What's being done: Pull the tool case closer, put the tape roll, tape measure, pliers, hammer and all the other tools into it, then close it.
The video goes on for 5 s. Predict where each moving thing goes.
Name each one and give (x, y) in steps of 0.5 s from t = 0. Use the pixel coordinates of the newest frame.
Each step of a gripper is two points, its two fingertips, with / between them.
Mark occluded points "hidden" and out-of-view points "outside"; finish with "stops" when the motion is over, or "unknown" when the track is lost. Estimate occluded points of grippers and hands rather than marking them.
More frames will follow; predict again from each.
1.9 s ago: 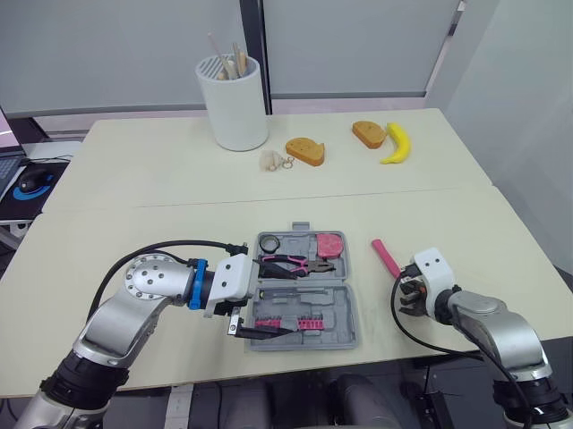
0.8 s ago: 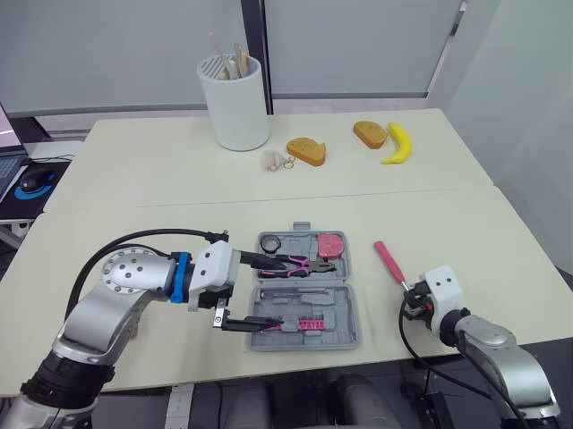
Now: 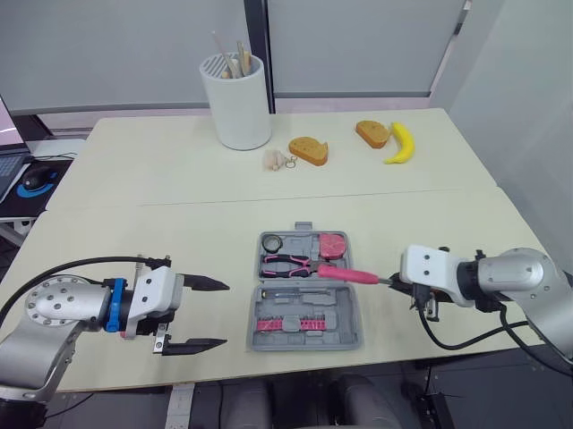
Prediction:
pink-handled hammer: (372, 281) (348, 291) (323, 302) (306, 309) (303, 309) (304, 309) stops
left gripper: (230, 288)/(227, 340) (230, 292)/(227, 345) (230, 296)/(227, 349) (232, 298)/(228, 351) (234, 298)/(229, 351) (234, 298)/(229, 350) (233, 295)/(230, 347) (232, 287)/(233, 337) (141, 292)/(168, 316) (44, 346)/(86, 345) (51, 342)/(93, 342)
right gripper: (390, 277)/(389, 286) (364, 287)/(363, 296) (338, 298)/(338, 306) (321, 304)/(321, 312) (312, 296)/(313, 307) (301, 291)/(302, 302) (300, 300)/(301, 305) (302, 298)/(303, 304) (365, 269)/(363, 282) (449, 299)/(441, 327) (422, 270)/(414, 314)

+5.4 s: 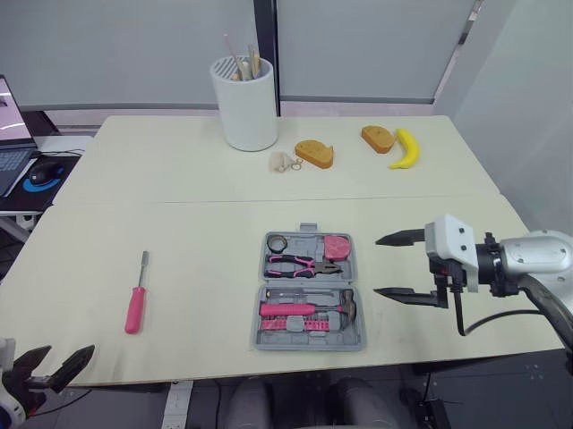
pink-handled screwdriver: (138, 297) (138, 297) (138, 297) (139, 295) (141, 293) (161, 294) (240, 295) (291, 326) (301, 335) stops
left gripper: (52, 346)/(95, 345) (78, 333)/(120, 329) (106, 300)/(146, 294) (124, 295)/(156, 291) (134, 295)/(150, 293) (155, 295)/(170, 297) (239, 291)/(244, 303) (285, 319)/(285, 335) (295, 327)/(296, 343) (300, 329)/(300, 344) (301, 328)/(301, 343)
right gripper: (375, 242)/(372, 290) (342, 240)/(342, 290) (335, 240)/(339, 291) (333, 241)/(337, 292) (333, 240)/(336, 291) (341, 242)/(341, 294) (366, 261)/(368, 317) (388, 290)/(389, 349) (392, 298)/(393, 357) (391, 298)/(391, 357) (389, 298)/(388, 357)

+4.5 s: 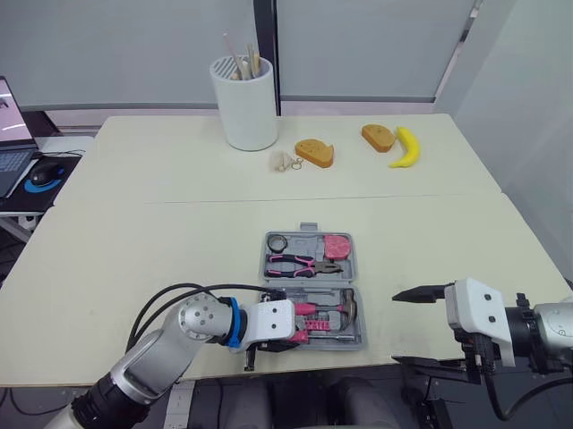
pink-handled hammer: (308, 309) (308, 309) (308, 309) (308, 309) (308, 309) (308, 309) (308, 309) (307, 311) (307, 312) (306, 314) (304, 323)
pink-handled screwdriver: (304, 336) (304, 335) (305, 337) (306, 337) (306, 337) (306, 337) (306, 337) (306, 339) (306, 341) (305, 344) (304, 355)
grey tool case: (309, 291) (309, 291) (309, 291) (309, 291) (309, 291) (309, 291) (309, 291) (308, 293) (308, 294) (307, 297) (304, 306)
black tape roll: (277, 243) (277, 243) (277, 243) (277, 243) (277, 243) (277, 243) (277, 243) (275, 244) (274, 246) (272, 248) (269, 256)
pink and black pliers: (303, 266) (303, 266) (303, 266) (303, 266) (303, 266) (303, 266) (303, 266) (302, 268) (301, 269) (299, 271) (296, 279)
left gripper: (300, 329)/(300, 344) (301, 328)/(301, 343) (302, 329)/(302, 345) (300, 310)/(299, 343) (304, 334)/(304, 340) (295, 322)/(295, 328) (260, 269)/(260, 273) (262, 274)/(262, 278) (264, 280)/(264, 283) (265, 286)/(265, 289) (262, 296)/(262, 298)
right gripper: (391, 298)/(391, 357) (389, 298)/(388, 357) (388, 299)/(387, 357) (386, 299)/(385, 357) (382, 297)/(381, 355) (383, 292)/(380, 346) (394, 265)/(382, 303) (377, 272)/(370, 297) (361, 278)/(357, 291) (347, 285)/(347, 287) (345, 291)/(345, 294)

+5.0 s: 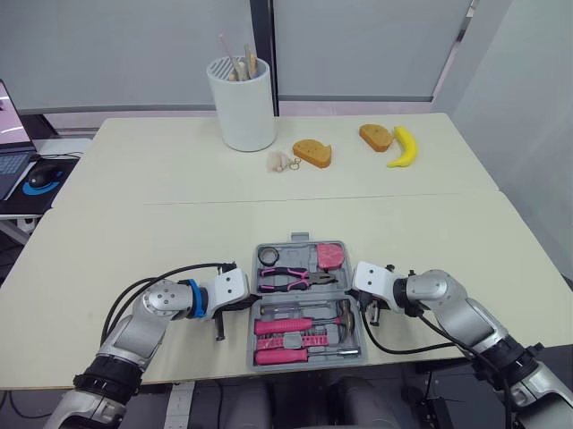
grey tool case: (304, 306) (304, 307) (304, 307) (304, 307) (305, 307) (307, 307) (306, 308) (304, 309) (301, 307) (298, 316) (301, 333)
black tape roll: (269, 256) (269, 256) (269, 256) (269, 256) (270, 256) (272, 256) (270, 258) (266, 260) (258, 258) (252, 272) hidden
pink and black pliers: (296, 279) (296, 281) (296, 281) (296, 281) (298, 281) (300, 281) (298, 281) (294, 283) (290, 282) (286, 285) hidden
left gripper: (262, 296)/(262, 298) (261, 297)/(261, 299) (250, 312)/(250, 316) (289, 344)/(289, 349) (298, 340)/(298, 344) (301, 340)/(301, 344) (302, 341)/(302, 345) (298, 343)/(298, 348) (295, 342)/(295, 347) (264, 337)/(264, 342) (205, 329)/(205, 332)
right gripper: (345, 291)/(345, 294) (345, 293)/(345, 296) (373, 295)/(373, 297) (373, 298)/(373, 301) (365, 283)/(366, 285) (345, 261)/(349, 263) (329, 260)/(337, 264) (321, 258)/(329, 263) (308, 247)/(319, 260) (329, 259)/(327, 297) (366, 300)/(377, 350)

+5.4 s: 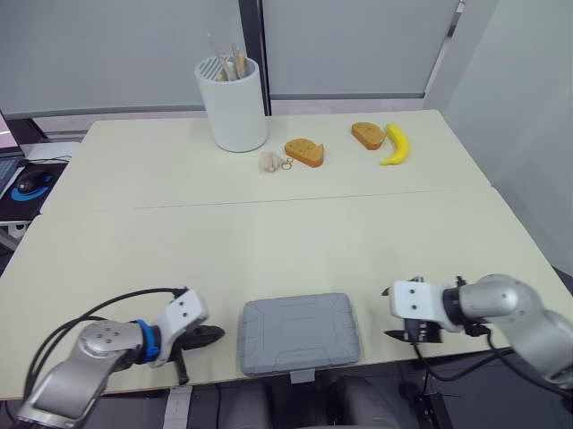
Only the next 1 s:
left gripper: (225, 331)/(225, 334) (247, 327)/(247, 332) (244, 339)/(244, 343)
right gripper: (381, 294)/(384, 332) (361, 308)/(363, 324) (356, 315)/(358, 321)

